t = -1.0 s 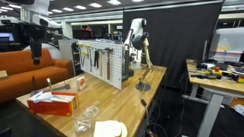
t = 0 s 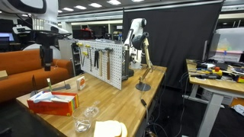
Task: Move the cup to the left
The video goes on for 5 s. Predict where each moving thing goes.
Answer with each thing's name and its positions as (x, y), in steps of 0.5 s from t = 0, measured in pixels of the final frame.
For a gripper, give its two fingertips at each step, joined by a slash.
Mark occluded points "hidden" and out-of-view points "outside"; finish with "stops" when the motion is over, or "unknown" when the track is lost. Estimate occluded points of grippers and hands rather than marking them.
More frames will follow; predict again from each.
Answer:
clear glass cup: (82, 120) (82, 120) (82, 120) (82, 120) (82, 120) (82, 120) (82, 120) (83, 117) (84, 113) (83, 105) (82, 95)
black robot gripper: (48, 70)/(44, 66) (55, 79)/(55, 74) (62, 87)/(65, 81) (65, 95)/(71, 88) (71, 107)/(79, 98) (78, 114)/(85, 105) (80, 116)/(85, 110) (83, 113)/(86, 109) (86, 107)/(87, 105) (85, 98)/(86, 97) (82, 89)/(83, 88)

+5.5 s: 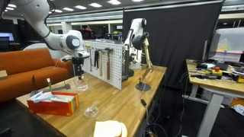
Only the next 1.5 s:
clear glass cup: (81, 84) (82, 89) (82, 91) (83, 92)
black robot gripper: (80, 80)/(80, 78) (80, 85)/(81, 84) (80, 84)/(81, 81) (79, 83)/(81, 79)

